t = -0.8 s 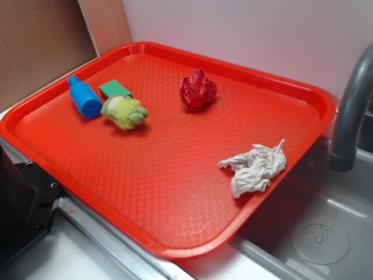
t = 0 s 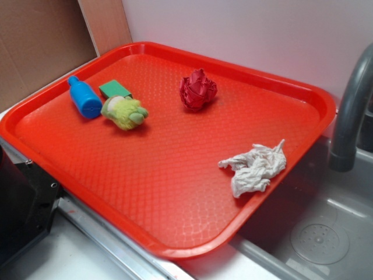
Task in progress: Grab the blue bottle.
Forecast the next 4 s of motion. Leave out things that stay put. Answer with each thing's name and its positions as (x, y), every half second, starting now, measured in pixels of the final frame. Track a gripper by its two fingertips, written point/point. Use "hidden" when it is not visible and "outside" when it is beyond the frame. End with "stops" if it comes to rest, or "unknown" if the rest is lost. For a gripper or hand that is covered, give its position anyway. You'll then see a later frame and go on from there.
blue plastic bottle: (85, 98) (85, 98) (85, 98) (86, 98) (91, 96) (97, 93) (96, 93) (86, 63) (80, 45)
robot's right gripper: (2, 13)/(43, 6) (14, 34)/(63, 9) (54, 69)/(94, 43) (75, 99)/(110, 75) (82, 116)/(117, 96) (90, 113)/(117, 97) (90, 114)/(117, 98) (79, 89)/(110, 74) (82, 50)/(115, 47)

